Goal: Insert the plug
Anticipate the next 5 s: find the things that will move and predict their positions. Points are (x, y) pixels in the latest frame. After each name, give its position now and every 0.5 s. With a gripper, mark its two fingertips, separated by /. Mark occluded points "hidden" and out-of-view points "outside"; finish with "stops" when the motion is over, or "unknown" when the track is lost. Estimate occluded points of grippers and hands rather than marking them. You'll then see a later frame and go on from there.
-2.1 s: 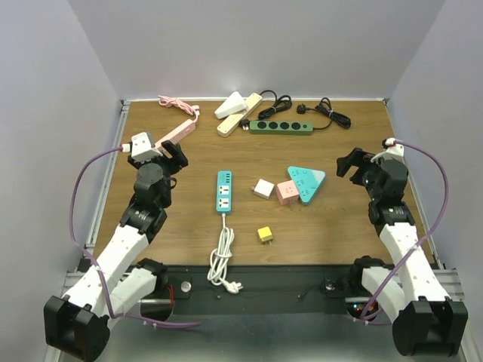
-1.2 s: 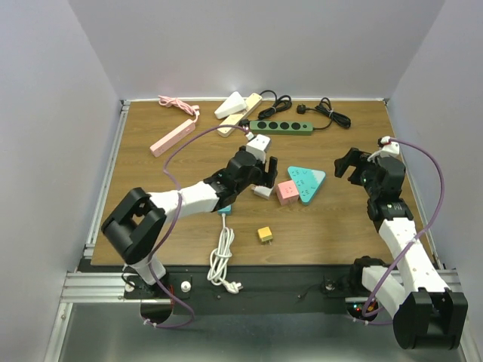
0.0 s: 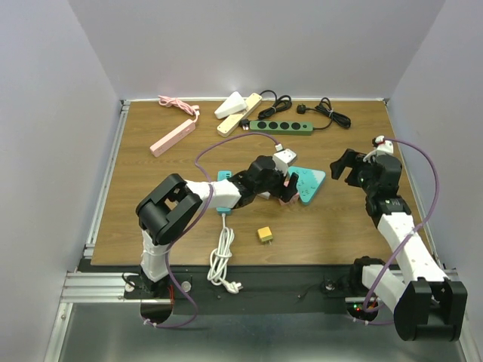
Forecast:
pink cube plug adapter: (287, 192) (290, 199) (289, 205) (289, 205) (289, 205) (283, 193) (266, 160) (257, 160) (258, 162) (259, 164) (259, 167)
robot's left gripper: (282, 180)/(297, 192) (281, 201)/(295, 210) (256, 172)/(273, 180) (234, 172)/(252, 178) (230, 174)/(248, 180) (230, 177)/(248, 185) (241, 172)/(254, 186) (248, 162)/(256, 181) (250, 159)/(256, 178) (256, 165)/(260, 181) (262, 168)/(264, 182)
robot's right gripper: (330, 164)/(353, 168) (323, 161)/(346, 163) (287, 181)/(308, 174) (273, 200)/(292, 189) (274, 207)/(293, 195) (273, 201)/(287, 194) (257, 152)/(270, 146) (249, 160)/(256, 154) (252, 160)/(255, 153) (254, 164)/(256, 156) (253, 167)/(256, 160)

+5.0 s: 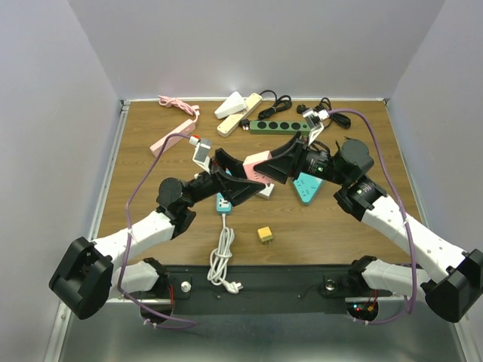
pink cube plug adapter: (259, 167) (261, 178) (266, 207) (265, 219) (267, 217) (270, 209) (280, 197) (294, 188) (326, 182) (340, 186) (331, 190)
robot's left gripper: (261, 167)/(264, 182) (265, 180)/(266, 194) (265, 211)/(265, 221) (265, 217)/(261, 230) (268, 212)/(265, 229) (269, 211)/(266, 228) (273, 196)/(274, 212) (263, 184)/(271, 199) (289, 149)/(300, 159) (294, 157)/(307, 164) (293, 164)/(306, 170)
robot's right gripper: (253, 167)/(256, 160) (255, 178)/(260, 167) (258, 192)/(266, 178) (258, 207)/(266, 194) (262, 219)/(265, 206) (265, 219)/(268, 208) (271, 200)/(281, 188) (285, 187)/(300, 180) (320, 173)/(339, 176) (333, 180)/(351, 185) (326, 183)/(342, 189)

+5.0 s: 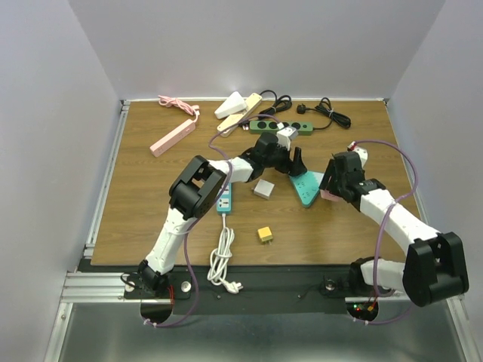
pink cube plug adapter: (331, 190) (329, 189) (315, 176) (320, 162) (334, 160) (338, 161) (338, 161) (336, 163) (327, 168) (317, 173) (314, 176)
teal triangular power strip: (307, 185) (304, 196) (303, 208) (303, 208) (303, 208) (304, 207) (306, 205) (301, 191) (298, 183) stops
small white charger: (263, 189) (263, 189) (259, 207) (259, 207) hidden (259, 207) stops
robot's left gripper: (293, 164)/(306, 171) (286, 178)/(298, 184) (279, 198)/(291, 204) (287, 194)/(300, 207) (297, 198)/(308, 218) (299, 200)/(308, 221) (308, 198)/(317, 219) (297, 181)/(312, 197) (289, 182)/(305, 196) (277, 176)/(294, 184) (273, 183)/(289, 188)
robot's right gripper: (325, 183)/(342, 189) (322, 183)/(339, 188) (308, 170)/(324, 175) (315, 158)/(331, 163) (329, 156)/(346, 162) (334, 154)/(351, 160) (334, 155)/(352, 161) (336, 155)/(354, 161) (318, 165)/(335, 167) (308, 172)/(323, 171) (305, 174)/(321, 173)

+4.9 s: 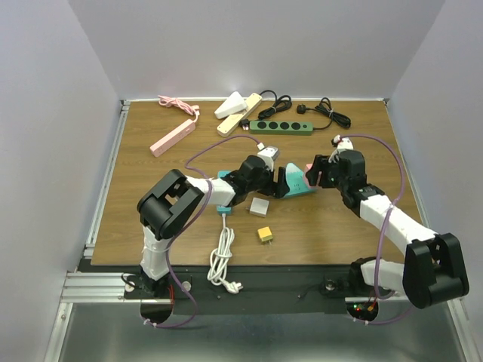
robot's left gripper: (272, 183)/(289, 189) (275, 183)/(287, 187) (279, 182)/(286, 184) (279, 182)/(285, 184) (279, 182)/(285, 183) (279, 181)/(284, 183) (279, 181)/(284, 183) (278, 181)/(283, 183) (275, 179)/(280, 180) (273, 170)/(278, 171) (273, 173)/(278, 174)
robot's right gripper: (306, 173)/(321, 173) (304, 172)/(319, 172) (302, 172)/(317, 170) (306, 171)/(321, 170) (305, 172)/(320, 171) (306, 173)/(321, 173) (303, 177)/(320, 176) (301, 179)/(317, 180) (298, 182)/(315, 184) (293, 183)/(309, 187) (289, 187)/(306, 191)

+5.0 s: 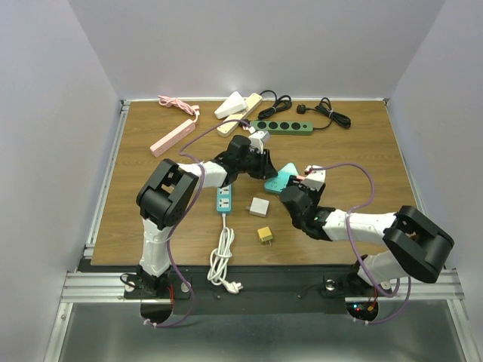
teal triangular power strip: (286, 181) (287, 180) (287, 180) (287, 183) (290, 190) (290, 193) (290, 186) (280, 172) (273, 164) (272, 162) (271, 160)
robot's left gripper: (273, 173)/(278, 174) (273, 175)/(278, 176) (274, 175)/(278, 176) (271, 179)/(275, 180) (274, 190)/(279, 191) (273, 193)/(277, 194) (274, 195)/(278, 196) (271, 195)/(275, 197) (257, 162)/(267, 165) (256, 165)/(268, 167) (258, 162)/(265, 163)
robot's right gripper: (289, 187)/(306, 191) (289, 187)/(305, 192) (289, 187)/(305, 192) (290, 186)/(306, 190) (290, 190)/(315, 194) (298, 195)/(315, 198) (297, 188)/(314, 190) (285, 172)/(302, 171) (278, 165)/(295, 164) (278, 164)/(294, 163) (277, 160)/(293, 159)

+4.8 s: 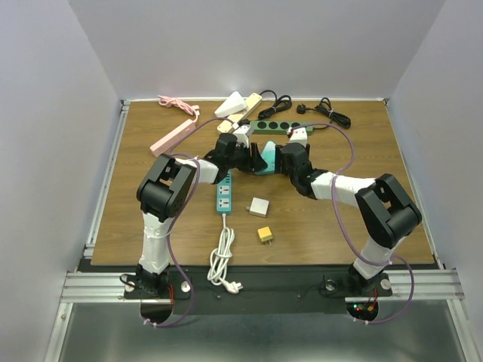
teal triangular power strip: (272, 161) (271, 159) (270, 157) (270, 156) (270, 154) (275, 159) (281, 170) stops
robot's left gripper: (259, 164)/(267, 165) (258, 161)/(265, 162) (258, 159)/(264, 160) (258, 158)/(263, 159) (258, 156)/(262, 158) (259, 158)/(263, 159) (264, 173)/(269, 175) (248, 163)/(266, 167) (246, 188)/(266, 194) (251, 198)/(271, 206) (256, 200)/(269, 206)
robot's right gripper: (277, 162)/(293, 161) (277, 159)/(293, 159) (277, 159)/(293, 159) (277, 160)/(293, 160) (275, 158)/(291, 158) (278, 162)/(294, 163) (284, 178)/(308, 178) (290, 173)/(315, 174) (298, 165)/(323, 168) (300, 172)/(326, 175) (296, 176)/(321, 178)

